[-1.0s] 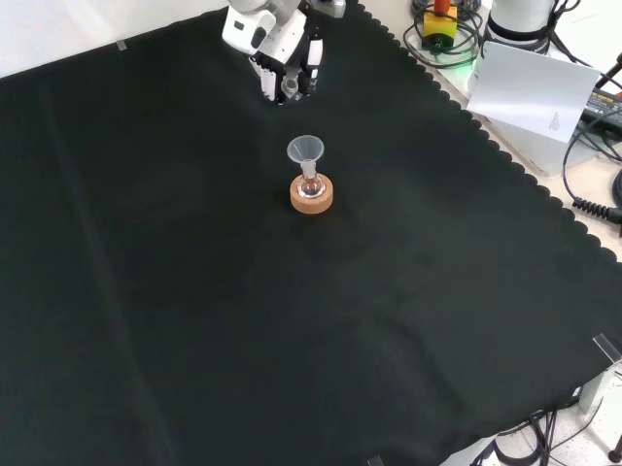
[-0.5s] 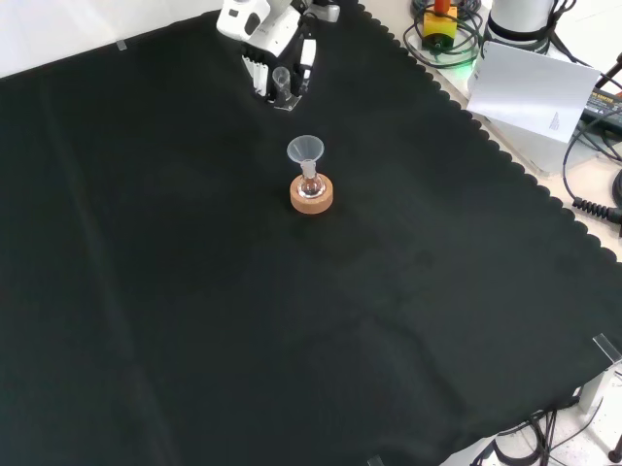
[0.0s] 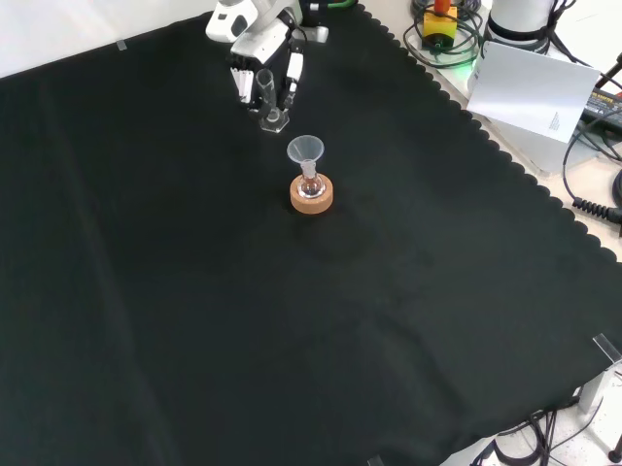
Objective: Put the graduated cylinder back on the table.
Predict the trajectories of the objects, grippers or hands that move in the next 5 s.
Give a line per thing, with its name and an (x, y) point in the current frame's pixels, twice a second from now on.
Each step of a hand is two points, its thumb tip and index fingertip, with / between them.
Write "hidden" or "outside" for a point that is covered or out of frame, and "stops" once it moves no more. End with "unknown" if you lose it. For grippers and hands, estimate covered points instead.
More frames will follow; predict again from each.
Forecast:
clear graduated cylinder: (269, 101) (259, 109) (250, 116) (242, 123) stops
five-fingered robot hand: (283, 109)/(256, 112) (273, 118)/(248, 121) (263, 127)/(240, 130) (254, 135)/(234, 138) (254, 138)/(232, 142) (256, 139)/(235, 143) (256, 140)/(236, 144) (257, 139)/(236, 144) stops

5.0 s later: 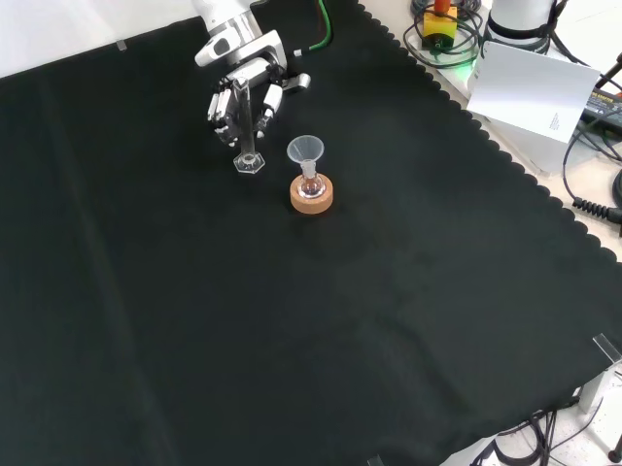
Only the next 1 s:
five-fingered robot hand: (259, 136)/(232, 145) (259, 125)/(220, 131) (259, 116)/(201, 116)

